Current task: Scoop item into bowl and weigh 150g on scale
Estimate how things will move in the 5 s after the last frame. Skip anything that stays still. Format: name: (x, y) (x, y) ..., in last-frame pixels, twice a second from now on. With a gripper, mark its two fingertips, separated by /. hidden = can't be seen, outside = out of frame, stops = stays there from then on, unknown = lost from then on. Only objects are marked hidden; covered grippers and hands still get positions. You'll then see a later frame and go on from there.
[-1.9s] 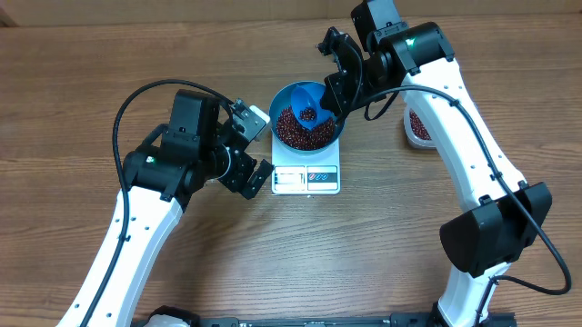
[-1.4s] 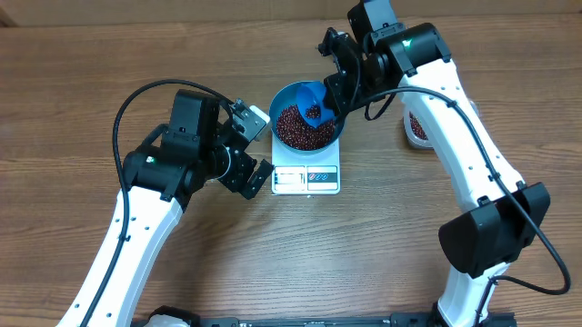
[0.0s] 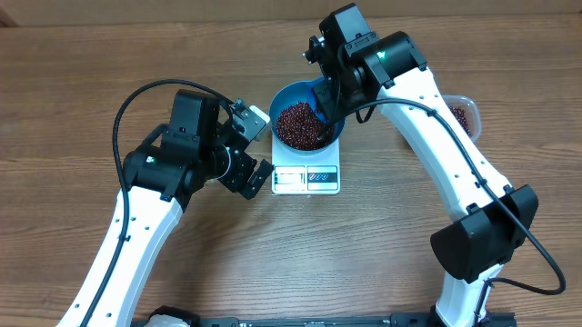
blue measuring scoop: (327, 98) (327, 96) (326, 95) (326, 94) (317, 100) (315, 103) (322, 101) (322, 101) (327, 98) (356, 88) (413, 77)
robot's right gripper: (332, 102)/(332, 102) (332, 100)/(332, 100) (332, 99)/(332, 99) (332, 99)/(332, 99) (330, 100)/(330, 100) (329, 104)/(329, 104) (333, 101)/(333, 101) (333, 101)/(333, 101) (336, 101)/(336, 101) (369, 86)/(369, 86) (430, 77)/(430, 77)

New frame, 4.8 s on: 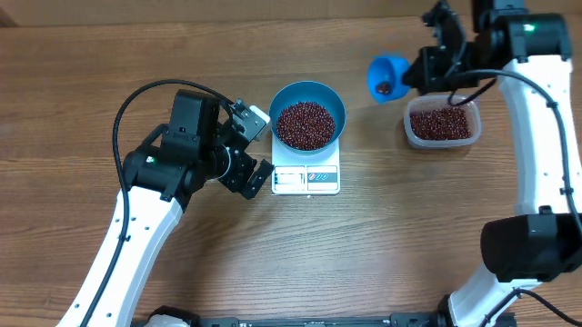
blue measuring scoop: (395, 77) (441, 77) (459, 83) (471, 91) (483, 98) (474, 92) (445, 76) (426, 67) (429, 72) (451, 90) (440, 111)
robot's right gripper: (403, 81)/(403, 81) (454, 81)/(454, 81) (475, 91)/(475, 91) (484, 91)/(484, 91) (482, 97)/(482, 97) (471, 91)/(471, 91) (444, 76)/(444, 76) (427, 71)/(427, 71) (438, 74)/(438, 74) (469, 94)/(469, 95) (452, 121)/(452, 121)

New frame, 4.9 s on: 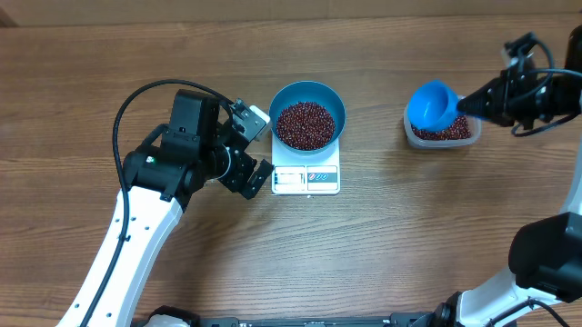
blue measuring scoop: (442, 106) (431, 129) (429, 159) (426, 170) (422, 175) (422, 176) (426, 178) (431, 179) stops
robot's right gripper: (458, 112)/(458, 112) (447, 135)/(447, 135) (444, 161)/(444, 161) (439, 170)/(439, 170) (436, 175)/(436, 175) (432, 174)/(437, 179) (433, 175)/(447, 189) (447, 179)/(469, 201) (466, 172)/(489, 197) (475, 158)/(499, 183) (443, 110)/(478, 123)

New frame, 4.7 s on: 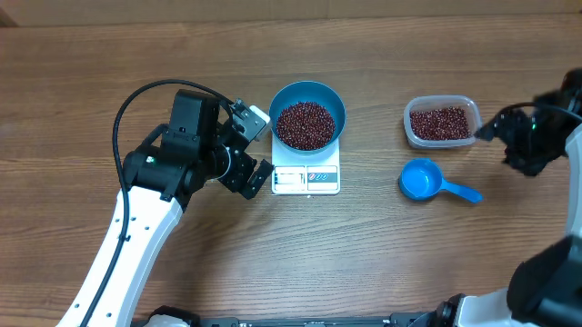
robot's left gripper: (234, 141)/(271, 170) (234, 141)/(271, 170) (234, 141)/(271, 170) (234, 141)/(271, 170) (235, 142)/(271, 171) (235, 142)/(271, 171) (235, 142)/(271, 171) (235, 142)/(271, 171) (234, 143)/(271, 172) (183, 117)/(230, 143) (167, 168)/(217, 184)
robot's right gripper: (477, 133)/(504, 156) (409, 117)/(445, 124) (387, 124)/(435, 127) (382, 110)/(429, 104) (396, 152)/(448, 122) (400, 185)/(449, 167) (399, 191)/(447, 177) stops

